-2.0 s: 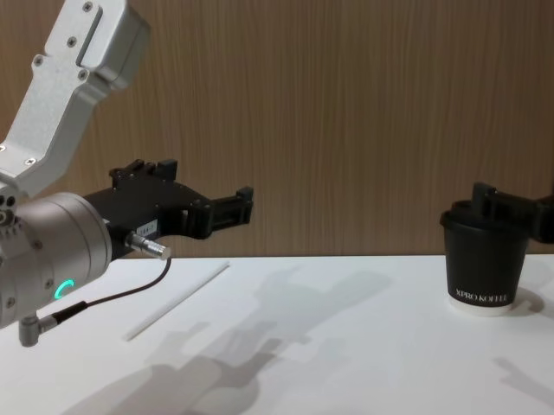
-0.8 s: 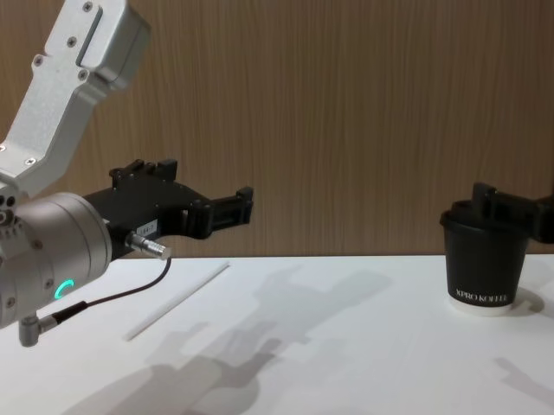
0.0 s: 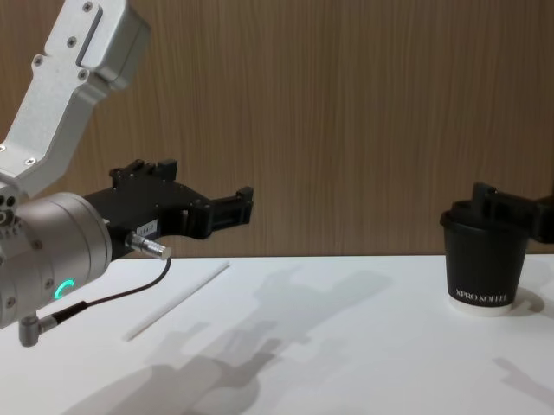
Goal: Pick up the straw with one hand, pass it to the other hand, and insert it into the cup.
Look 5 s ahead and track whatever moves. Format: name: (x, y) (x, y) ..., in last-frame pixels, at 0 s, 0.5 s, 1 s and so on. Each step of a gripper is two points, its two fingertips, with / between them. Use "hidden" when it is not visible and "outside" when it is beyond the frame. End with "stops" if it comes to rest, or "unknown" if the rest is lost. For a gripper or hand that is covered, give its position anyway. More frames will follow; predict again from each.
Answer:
left gripper: (170, 171)/(247, 204) (160, 185)/(238, 214) (131, 218)/(213, 241) (92, 261)/(178, 277) (50, 294)/(141, 307) (33, 313)/(124, 325) (57, 299)/(146, 312) (83, 288)/(169, 299) (102, 290)/(184, 297) (117, 291)/(198, 297) (127, 295)/(205, 299)

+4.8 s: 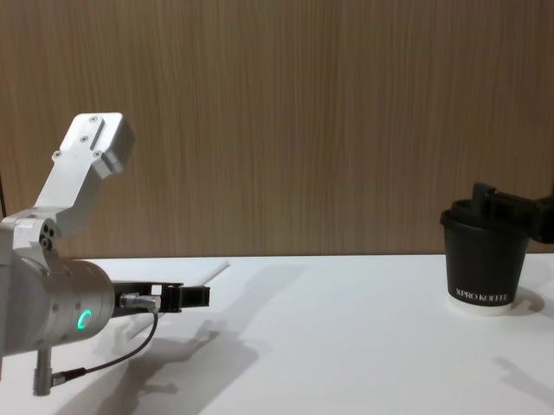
left gripper: (126, 292)/(205, 297) (129, 298)/(205, 302) (132, 303)/(205, 308) (136, 309)/(205, 314) (142, 309)/(200, 314) (147, 310)/(197, 313) (152, 310)/(194, 313) (157, 310)/(192, 313) (162, 311)/(189, 313) (168, 311)/(186, 313) (172, 311)/(184, 312)

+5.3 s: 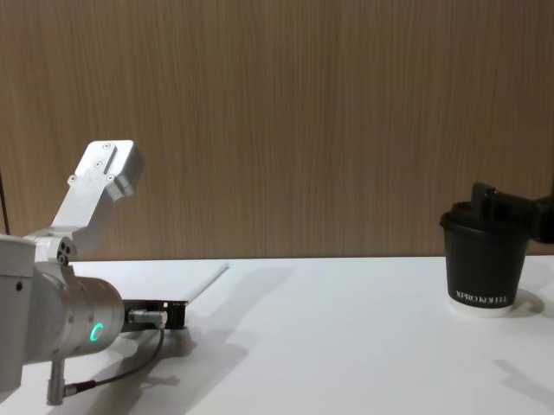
white straw: (180, 303) (182, 302) (183, 299) (184, 294) (193, 261) (217, 192) (249, 130) (275, 88) (291, 66) (295, 62) (298, 58)
left gripper: (175, 311)/(183, 312) (177, 310)/(183, 311) (177, 310)/(183, 311) (178, 306)/(184, 307) (183, 276)/(190, 278) (199, 213)/(206, 215) (221, 152)/(229, 155) (242, 113)/(251, 117) (256, 92)/(265, 96) (260, 87)/(269, 91) (263, 83)/(272, 86)
right gripper: (478, 199)/(552, 183) (478, 199)/(552, 183) (478, 199)/(552, 183) (478, 199)/(552, 183) (478, 199)/(552, 183) (478, 199)/(552, 183) (478, 199)/(552, 183) (478, 199)/(552, 183) (475, 190)/(551, 177) (462, 149)/(538, 143) (447, 96)/(523, 101)

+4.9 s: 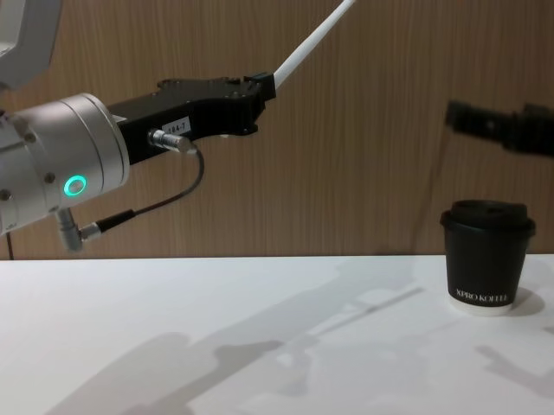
right gripper: (451, 115)/(528, 117) (434, 32)/(501, 52) (422, 0)/(470, 41) (398, 0)/(436, 33) (369, 0)/(402, 34) (339, 0)/(368, 34) (320, 0)/(346, 37) (316, 0)/(339, 36) (319, 0)/(330, 27) (321, 0)/(324, 8) (322, 3)/(325, 10)

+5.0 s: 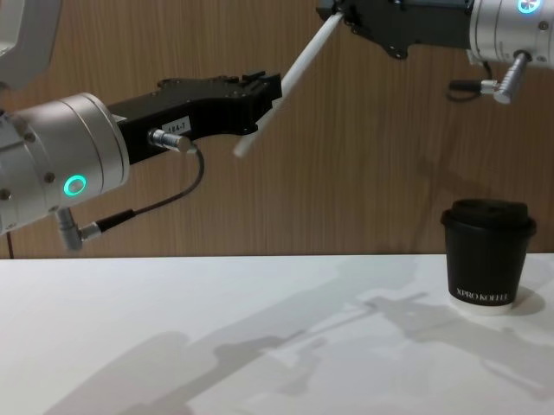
white straw: (299, 67) (298, 71) (300, 75) (320, 72) (367, 58) (428, 51) (453, 66) (457, 75) (461, 84) (464, 91) (465, 98)
left gripper: (261, 82)/(277, 86) (248, 80)/(296, 88) (235, 80)/(309, 90) stops
right gripper: (322, 3)/(325, 10) (317, 4)/(321, 11) (312, 3)/(316, 10) (317, 0)/(322, 4) (351, 0)/(357, 0) (410, 0)/(417, 0) (435, 2)/(442, 0) (441, 16)/(447, 13) (446, 30)/(453, 26) (449, 41)/(456, 36) (451, 49)/(458, 44)

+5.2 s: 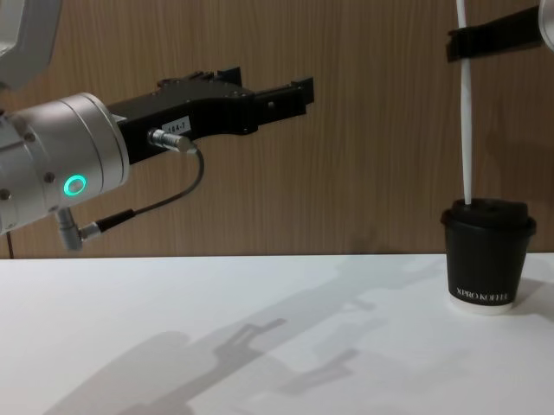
white straw: (466, 100) (465, 104) (467, 103) (466, 93) (466, 98) (465, 108) (463, 166) (462, 204) stops
left gripper: (235, 80)/(309, 90) (235, 80)/(309, 90) (235, 80)/(309, 90) (235, 80)/(309, 90) (235, 80)/(309, 90) (235, 80)/(309, 90) (235, 80)/(309, 90) (235, 80)/(309, 90) (238, 78)/(313, 88) (249, 65)/(324, 75) (248, 47)/(323, 49)
right gripper: (451, 52)/(458, 47) (449, 55)/(456, 50) (451, 54)/(458, 49) (451, 43)/(458, 38) (451, 50)/(458, 45) (449, 61)/(457, 55) (439, 67)/(463, 58) (425, 71)/(475, 57) (407, 77)/(475, 59) (379, 93)/(437, 77) (380, 102)/(437, 86)

